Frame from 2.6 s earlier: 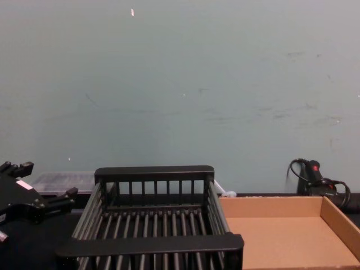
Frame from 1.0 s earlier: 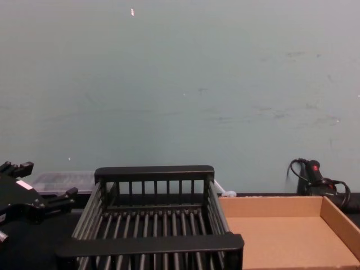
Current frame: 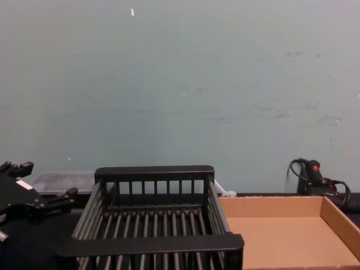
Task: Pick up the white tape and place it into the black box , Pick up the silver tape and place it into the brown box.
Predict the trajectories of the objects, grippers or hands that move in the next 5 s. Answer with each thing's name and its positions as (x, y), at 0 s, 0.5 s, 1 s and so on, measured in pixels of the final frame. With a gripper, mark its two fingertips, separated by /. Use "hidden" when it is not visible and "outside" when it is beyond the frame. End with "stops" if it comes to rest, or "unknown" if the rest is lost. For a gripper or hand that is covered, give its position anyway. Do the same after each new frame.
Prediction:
white tape roll: hidden hidden (335, 268) (315, 250) (291, 227) (266, 206) (239, 197) (213, 192) (193, 191) (190, 201) (187, 225)
right gripper: outside outside outside outside (302, 207)/(308, 202) (277, 188)/(283, 183) (249, 178)/(256, 172) (223, 173)/(229, 167) (204, 172)/(209, 167) (199, 173)/(206, 166) (193, 177)/(211, 162)

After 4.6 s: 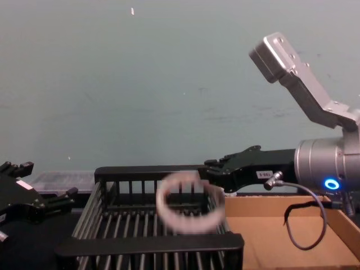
white tape roll: (190, 203) (186, 231) (184, 248) stops
right gripper: (199, 173)/(206, 165) (192, 178)/(212, 161) (196, 180)/(225, 157) (217, 176)/(248, 152) (253, 201)/(283, 171) (277, 231)/(304, 210) (284, 248)/(309, 238) outside outside outside outside

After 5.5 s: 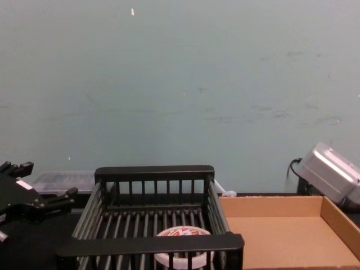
silver tape roll: hidden hidden hidden hidden (287, 248) (292, 230) (297, 218) (302, 238) (304, 251) stops
right gripper: outside outside outside outside (286, 233)/(293, 226) (291, 218)/(299, 211) (297, 206)/(305, 201) (296, 207)/(308, 198) (290, 210)/(313, 196) (294, 199)/(327, 180) (319, 197)/(345, 184)

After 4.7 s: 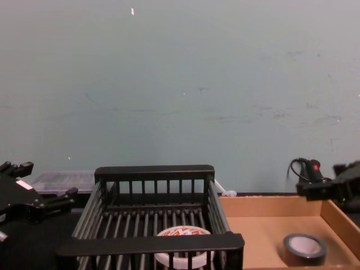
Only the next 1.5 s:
right gripper: (298, 190)/(335, 170) (332, 203)/(351, 193) (342, 210)/(351, 204) (343, 211)/(350, 205)

